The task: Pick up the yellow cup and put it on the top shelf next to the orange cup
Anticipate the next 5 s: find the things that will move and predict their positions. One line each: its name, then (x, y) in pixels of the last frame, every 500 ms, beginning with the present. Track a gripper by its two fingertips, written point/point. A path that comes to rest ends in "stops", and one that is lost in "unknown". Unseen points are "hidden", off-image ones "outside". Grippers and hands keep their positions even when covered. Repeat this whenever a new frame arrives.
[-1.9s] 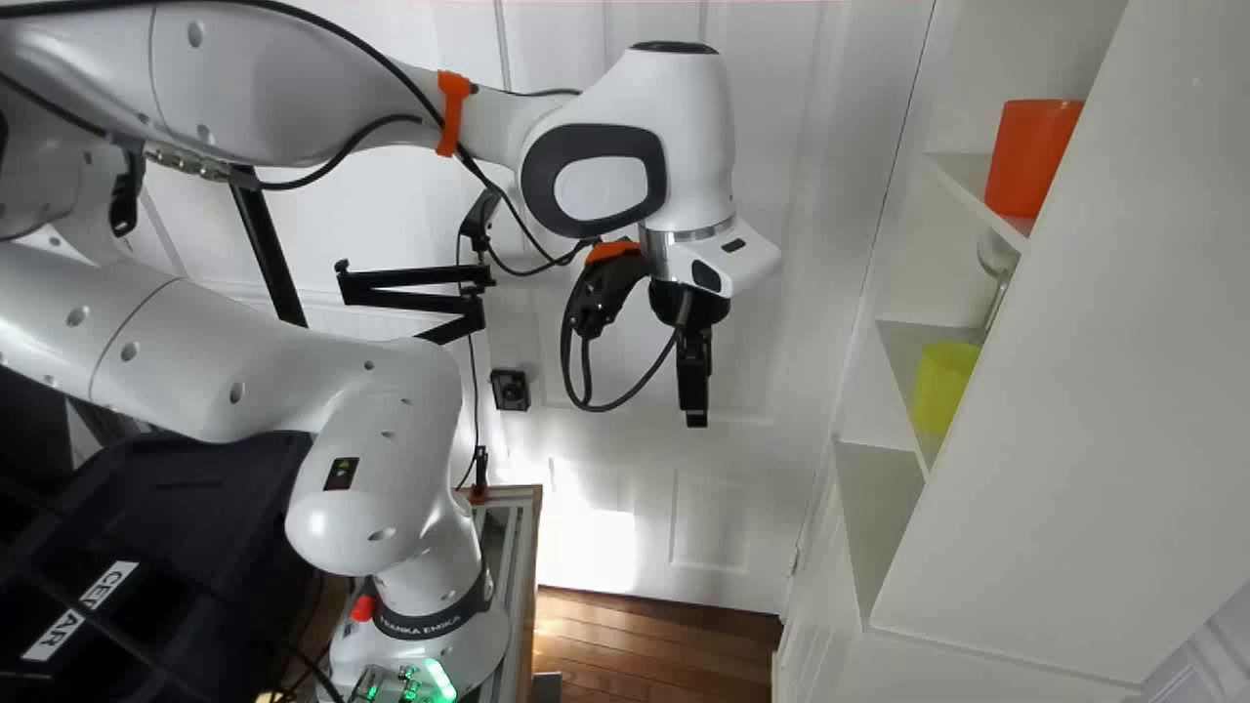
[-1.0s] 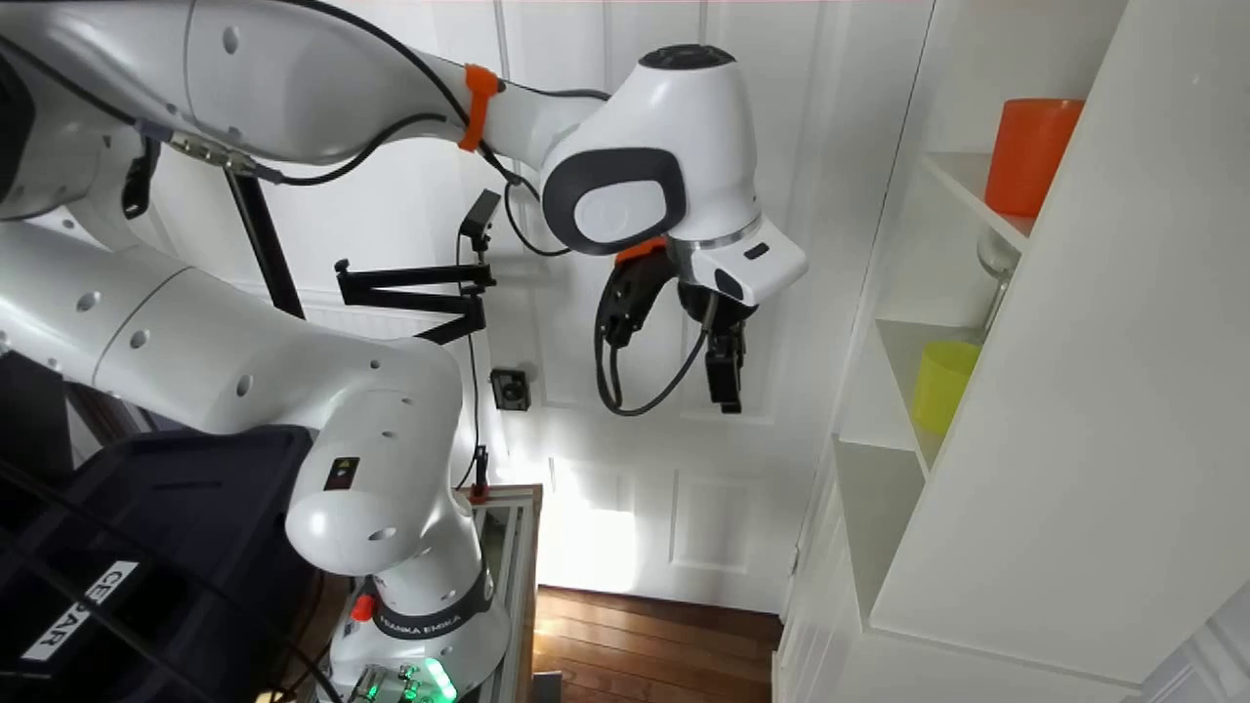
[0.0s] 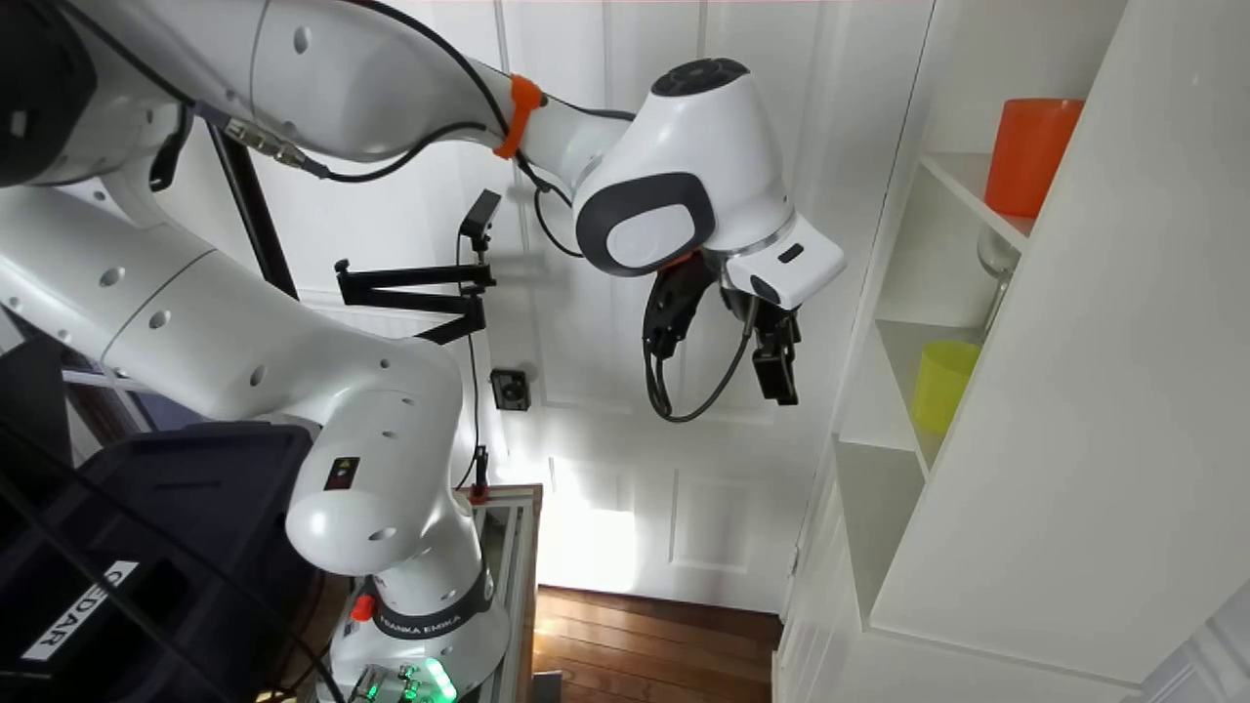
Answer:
gripper: (788, 400)/(791, 344) (802, 413)/(819, 354) (831, 410)/(854, 347) (833, 403)/(865, 341) (832, 411)/(867, 350) (855, 398)/(895, 336) (864, 398)/(912, 339) (876, 402)/(932, 347) (890, 402)/(935, 365) (907, 405)/(935, 383) (921, 396)/(924, 394)

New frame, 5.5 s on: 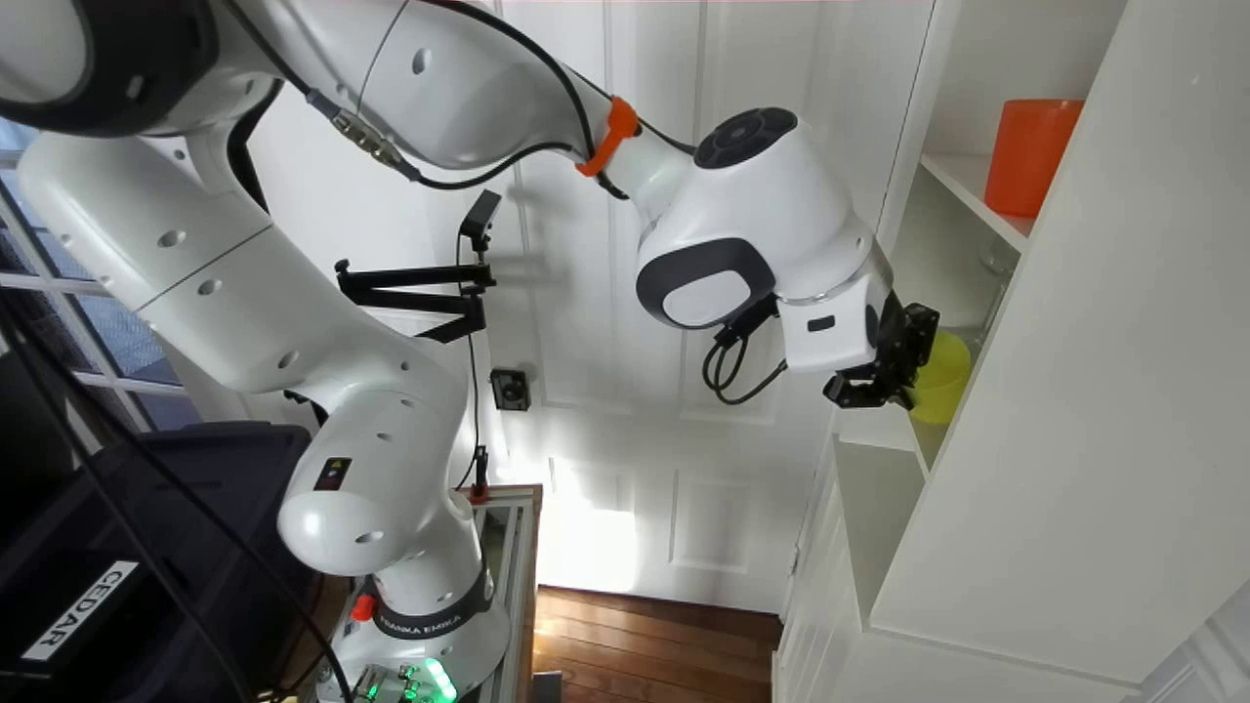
yellow cup: (935, 377) (889, 378) (830, 389) (797, 376) (773, 332) (783, 286) (812, 191) (867, 144) (917, 114) (952, 107) (967, 117)
gripper: (905, 401)/(908, 399) (863, 404)/(865, 401) (810, 412)/(812, 409) (785, 399)/(786, 397) (764, 358)/(764, 356) (783, 306)/(783, 304) (825, 205)/(824, 203) (886, 151)/(885, 149) (926, 129)/(926, 127) (953, 124)/(953, 122) (958, 136)/(959, 133)

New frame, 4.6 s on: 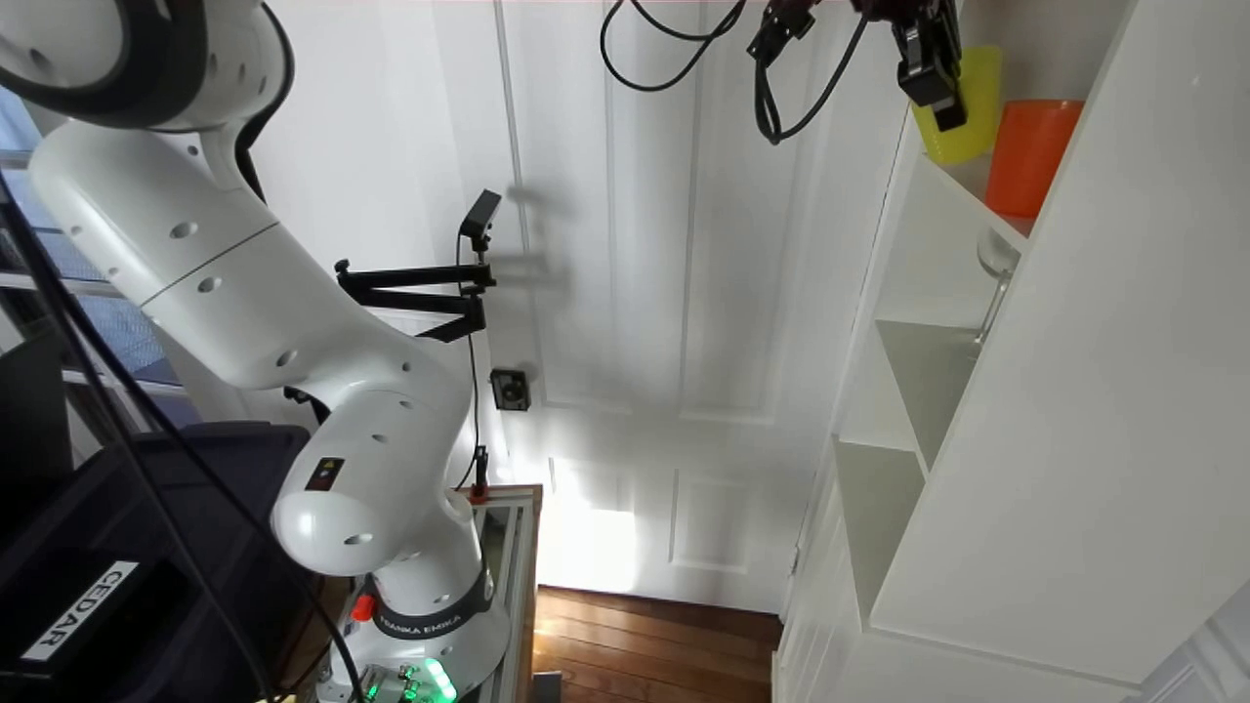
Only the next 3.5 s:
yellow cup: (957, 105) (970, 120) (992, 131) (1016, 134) stops
gripper: (955, 123)/(955, 121) (959, 140)/(960, 137) (978, 152)/(980, 149) (999, 157)/(1011, 140) (993, 160)/(1026, 109) (986, 142)/(1023, 78) (950, 89)/(974, 37) (896, 36)/(891, 12)

